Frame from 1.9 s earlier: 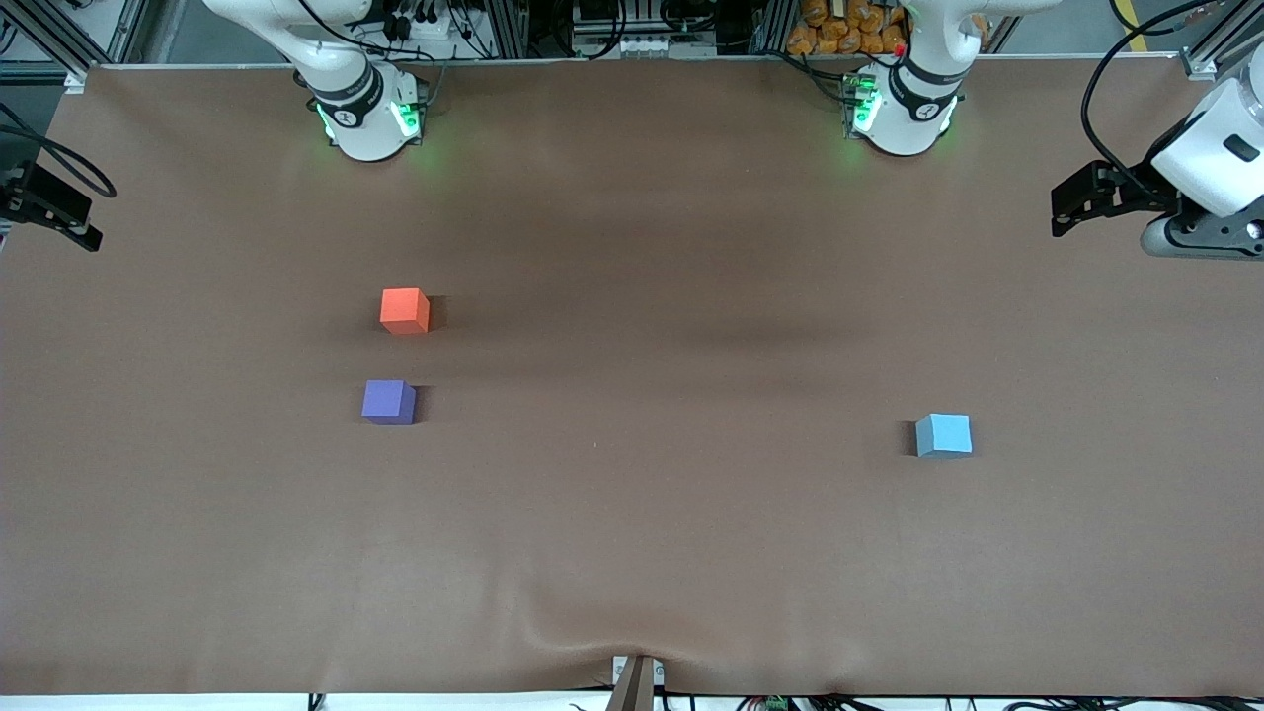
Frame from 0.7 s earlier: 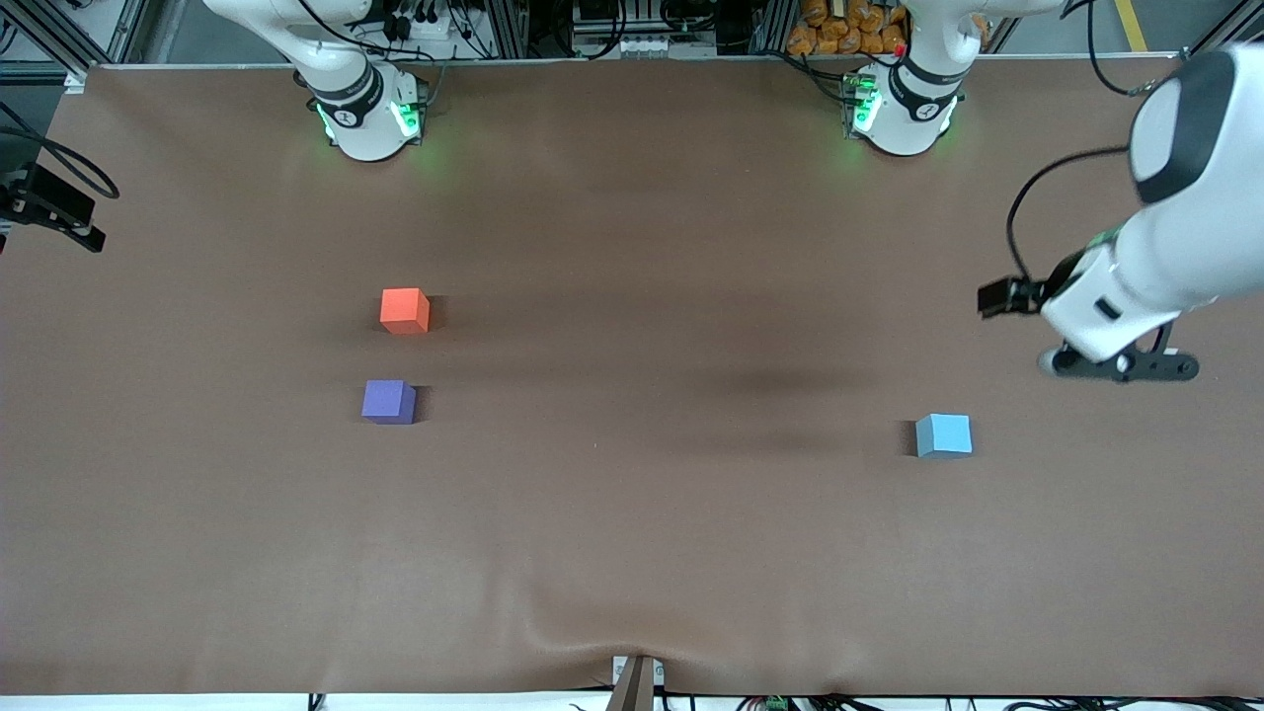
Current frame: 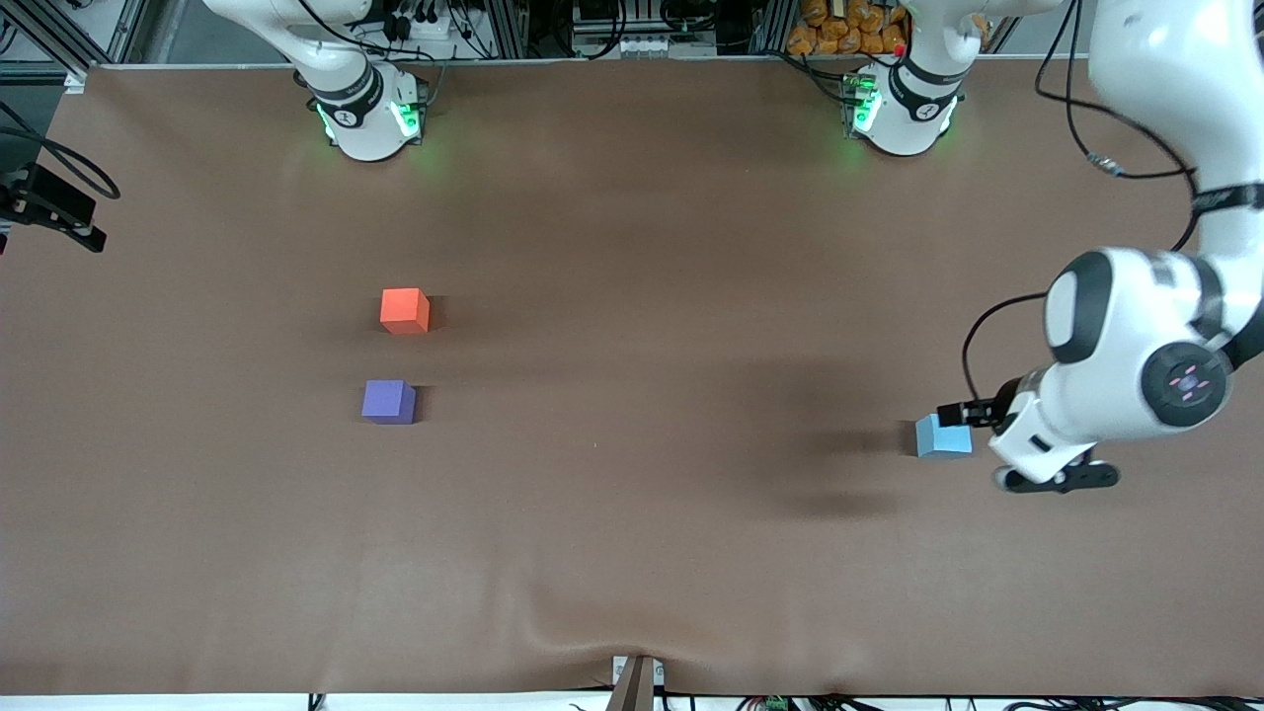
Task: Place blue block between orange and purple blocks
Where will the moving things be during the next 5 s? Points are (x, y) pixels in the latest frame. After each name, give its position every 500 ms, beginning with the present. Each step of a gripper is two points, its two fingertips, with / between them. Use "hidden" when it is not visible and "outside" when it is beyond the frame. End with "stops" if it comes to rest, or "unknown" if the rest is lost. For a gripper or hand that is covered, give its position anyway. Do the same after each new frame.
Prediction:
light blue block: (944, 436) (944, 436) (944, 436) (925, 440) (865, 420) (748, 367) (630, 313) (628, 327) stops
robot's left gripper: (946, 420)/(1008, 415) (924, 440)/(982, 439) (918, 425)/(974, 427) (919, 432)/(960, 435) (858, 416)/(893, 420) (738, 356)/(771, 357) (616, 295)/(646, 295) (597, 311)/(643, 310) (611, 325)/(670, 319) (740, 336)/(810, 329) (929, 318)/(1008, 319)
robot's right gripper: (7, 248)/(100, 245) (8, 248)/(100, 245) (8, 248)/(100, 245) (8, 248)/(100, 245) (8, 248)/(100, 245) (7, 248)/(100, 245) (7, 248)/(100, 245) (7, 248)/(100, 245) (7, 248)/(100, 245) (36, 255)/(125, 251) (142, 289)/(220, 277)

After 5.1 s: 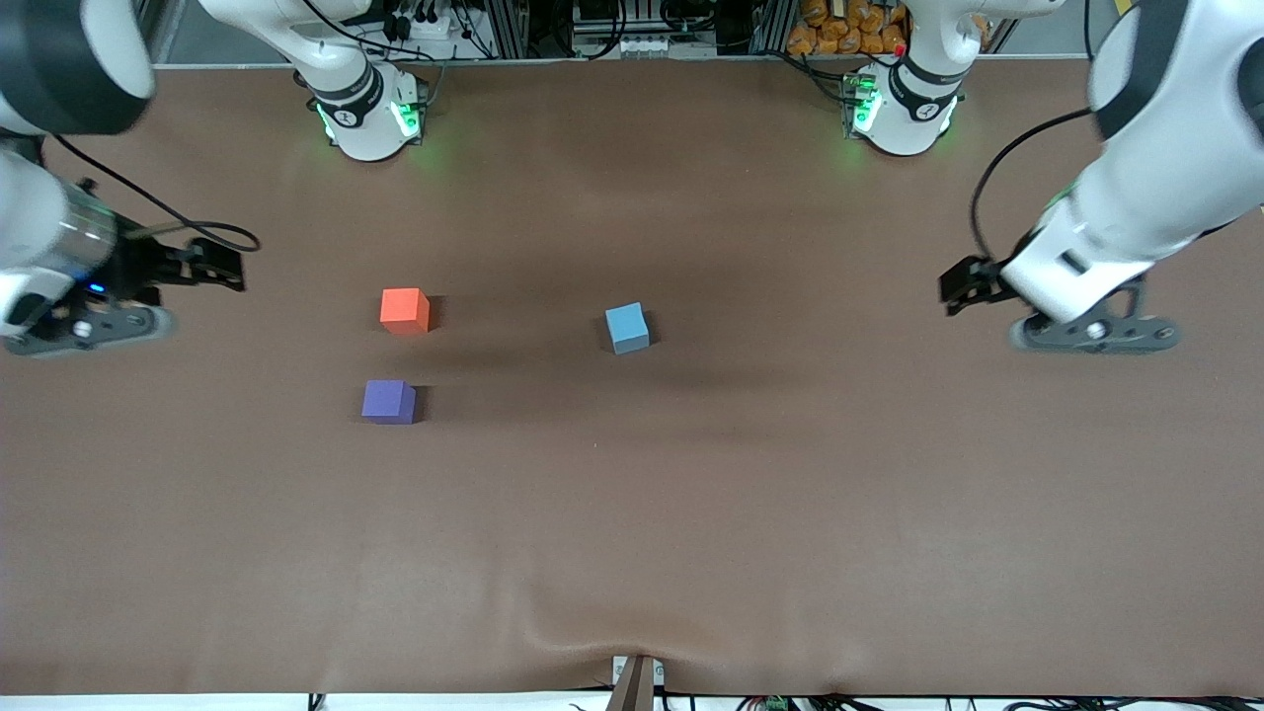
light blue block: (628, 328) (628, 328) (628, 328) (628, 328) (628, 328) (628, 328) (628, 328) hidden hidden hidden (491, 348)
robot's left gripper: (950, 309)/(1030, 311) (1026, 268)/(1110, 279) (1049, 244)/(1137, 250) (1057, 246)/(1145, 250) (1070, 249)/(1157, 251) (1107, 255)/(1193, 251) (1120, 256)/(1206, 250) (1147, 256)/(1232, 247) stops
robot's right gripper: (161, 297)/(238, 283) (274, 343)/(340, 324) (387, 345)/(453, 336) (498, 363)/(558, 351) (569, 358)/(624, 346) (589, 345)/(641, 333) (597, 334)/(648, 322) (602, 327)/(651, 315) (607, 331)/(651, 320) (601, 334)/(631, 329) (462, 347)/(497, 351)

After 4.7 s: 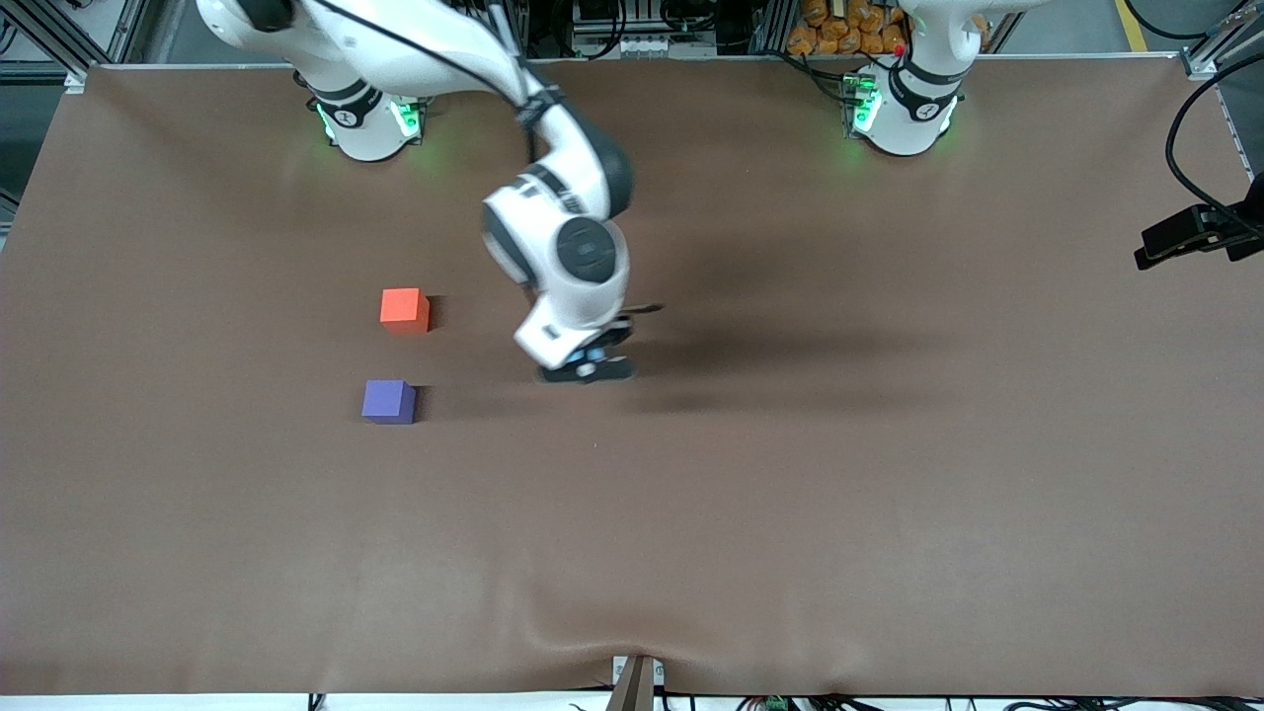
light blue block: (594, 346) (404, 351) (352, 345) (368, 347) (383, 349) (394, 350) stops
robot's right gripper: (559, 348)/(590, 346) (383, 349)/(418, 353) (320, 340)/(353, 344) (349, 342)/(379, 345) (366, 345)/(395, 347) (376, 346)/(405, 348) stops

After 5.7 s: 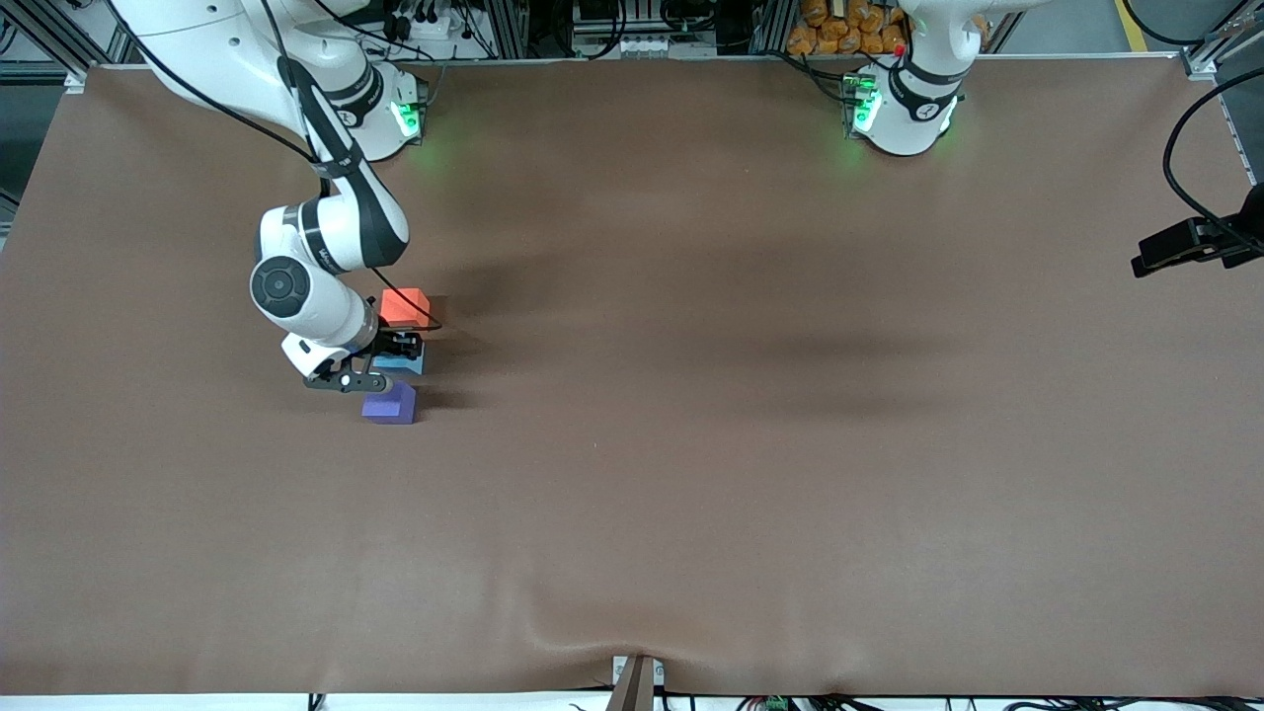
robot's left gripper: (1139, 270)/(1220, 260) (1139, 270)/(1220, 260) (1139, 270)/(1221, 260) (1139, 270)/(1220, 260) (1136, 273)/(1217, 263) (1138, 278)/(1219, 268) (1174, 270)/(1255, 257) (1160, 274)/(1240, 262) (1101, 275)/(1182, 272) (1053, 270)/(1136, 273) (1065, 270)/(1149, 271)
robot's right gripper: (380, 353)/(410, 354) (368, 351)/(417, 353) (353, 350)/(407, 352) (277, 356)/(341, 361) (127, 361)/(196, 365) (77, 331)/(148, 336) (29, 272)/(107, 281) (44, 238)/(122, 247) (54, 245)/(135, 247) (36, 248)/(118, 246) (35, 250)/(118, 248)

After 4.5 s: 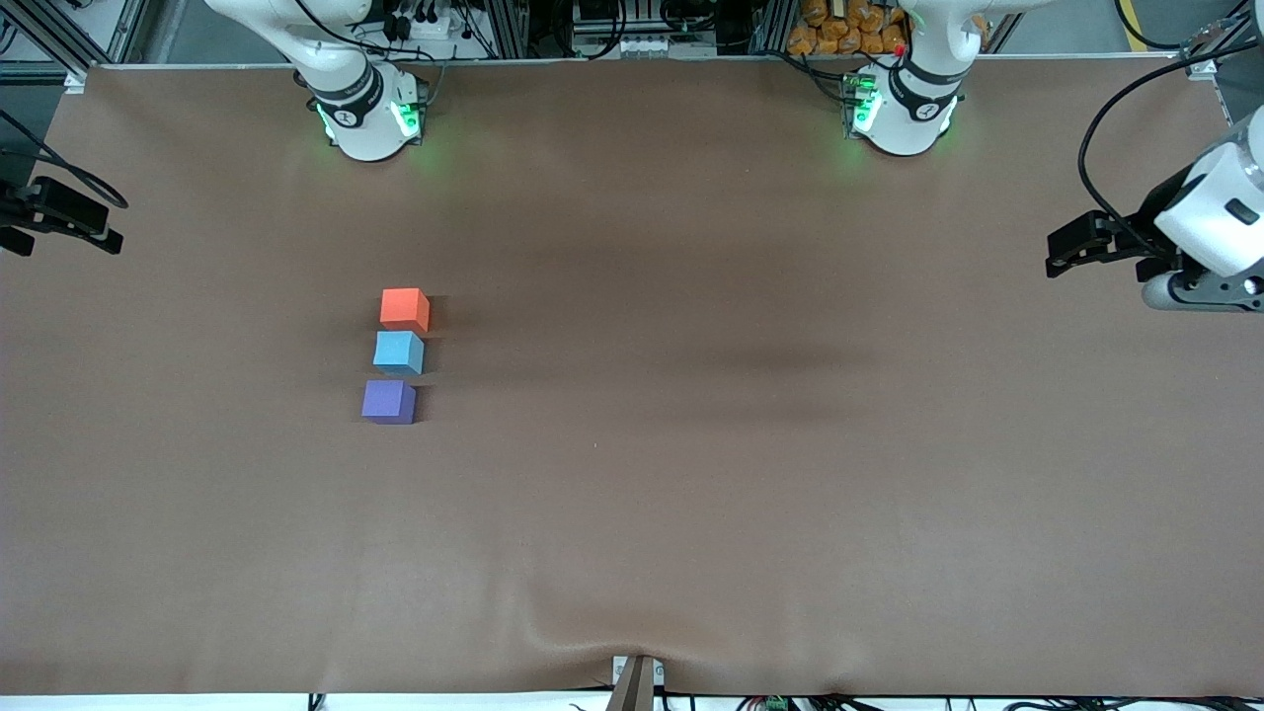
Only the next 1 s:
robot's left gripper: (1052, 270)/(1135, 273) (1065, 270)/(1150, 271) (1082, 222)/(1172, 224)

